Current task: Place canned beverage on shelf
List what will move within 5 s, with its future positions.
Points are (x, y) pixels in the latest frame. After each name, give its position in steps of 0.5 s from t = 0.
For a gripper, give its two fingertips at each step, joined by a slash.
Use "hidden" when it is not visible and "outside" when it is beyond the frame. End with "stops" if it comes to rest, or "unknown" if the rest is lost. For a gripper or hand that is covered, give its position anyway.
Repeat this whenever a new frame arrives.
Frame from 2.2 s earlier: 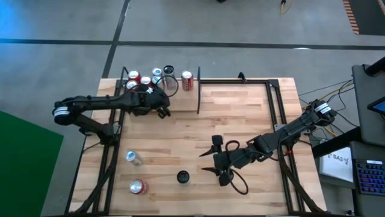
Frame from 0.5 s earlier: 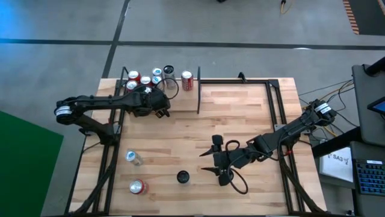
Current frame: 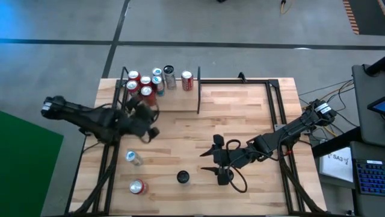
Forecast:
robot's left gripper: (158, 110)/(158, 110) (155, 111)/(155, 111) (150, 103)/(150, 103) (155, 97)/(155, 97) (153, 95)/(153, 95) (152, 94)/(152, 94) (162, 109)/(162, 109) (167, 133)/(167, 133) (168, 143)/(168, 143) (171, 145)/(171, 145) (172, 145)/(172, 145)
robot's right gripper: (201, 168)/(200, 157) (201, 167)/(200, 156) (201, 155)/(202, 145) (200, 150)/(201, 140) (200, 150)/(201, 140) (200, 150)/(201, 140) (199, 150)/(201, 140) (196, 159)/(196, 149) (191, 166)/(191, 156) (187, 172)/(187, 161) (191, 177)/(191, 161)

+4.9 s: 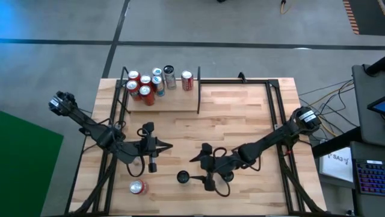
silver can with black top: (183, 178) (183, 178) (183, 178) (183, 178) (183, 178) (179, 158) (174, 133) (168, 108) (166, 100) (165, 97) (164, 94)
robot's left gripper: (172, 146)/(172, 146) (173, 145)/(173, 145) (173, 146)/(173, 146) (173, 147)/(173, 147) (173, 146)/(173, 146) (171, 152)/(171, 152) (158, 140)/(158, 140) (150, 128)/(150, 128) (147, 124)/(147, 124) (146, 123)/(146, 123) (146, 120)/(146, 120)
robot's right gripper: (190, 177)/(189, 162) (191, 178)/(191, 160) (188, 183)/(187, 166) (185, 184)/(183, 167) (181, 184)/(179, 170) (179, 175)/(178, 165) (170, 144)/(171, 134) (164, 106)/(168, 98) (161, 98)/(166, 90) (163, 95)/(168, 88) (164, 98)/(168, 90)

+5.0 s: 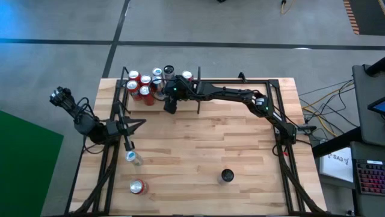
robot's right gripper: (164, 98)/(168, 90) (165, 94)/(170, 87) (165, 95)/(170, 87) (164, 95)/(170, 85) (162, 92)/(169, 81) (161, 106)/(165, 95) (173, 99)/(173, 99) (172, 94)/(172, 94) (173, 91)/(173, 91) (168, 98)/(168, 98) (169, 92)/(169, 92)

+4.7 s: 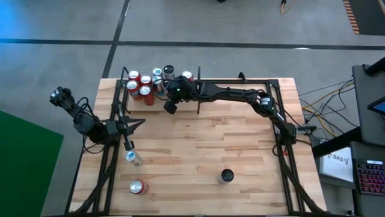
robot's left gripper: (145, 120)/(145, 120) (145, 120)/(145, 120) (145, 120)/(145, 120) (145, 120)/(145, 120) (145, 120)/(145, 120) (146, 120)/(146, 120) (156, 129)/(156, 129) (161, 134)/(161, 134) (152, 151)/(152, 151) (133, 158)/(133, 158) (132, 156)/(132, 157)
robot's right gripper: (167, 95)/(167, 95) (169, 91)/(169, 91) (170, 88)/(170, 88) (170, 87)/(170, 87) (169, 87)/(169, 87) (172, 96)/(172, 96) (186, 117)/(186, 117) (200, 128)/(200, 128) (204, 136)/(204, 136) stops

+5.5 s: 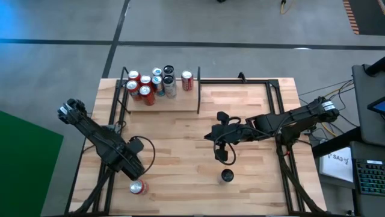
slim silver and blue can: hidden hidden hidden hidden hidden hidden (160, 128) (165, 109) hidden hidden hidden
robot's left gripper: (126, 151)/(134, 161) (123, 149)/(132, 161) (125, 150)/(134, 162) (129, 151)/(137, 162) (131, 152)/(136, 160) (144, 145)/(149, 154) (156, 117)/(161, 127) (157, 99)/(162, 107) (159, 95)/(162, 104) (162, 96)/(165, 103) (161, 93)/(165, 101)

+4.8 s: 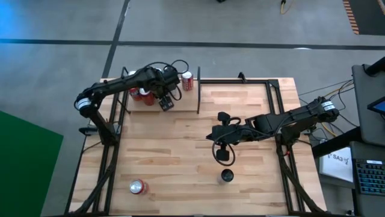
robot's left gripper: (161, 94)/(165, 101) (162, 94)/(166, 101) (162, 94)/(166, 101) (162, 93)/(166, 101) (162, 92)/(167, 101) (161, 90)/(166, 99) (159, 87)/(164, 97) (156, 83)/(161, 93) (160, 92)/(163, 101) (159, 95)/(159, 97) (160, 95)/(160, 95)
robot's right gripper: (207, 138)/(207, 138) (208, 138)/(208, 138) (208, 138)/(208, 138) (208, 138)/(208, 138) (208, 138)/(208, 138) (208, 138)/(208, 138) (208, 138)/(208, 138) (197, 133)/(197, 133) (184, 111)/(184, 111) (176, 93)/(176, 93) (170, 94)/(170, 94)

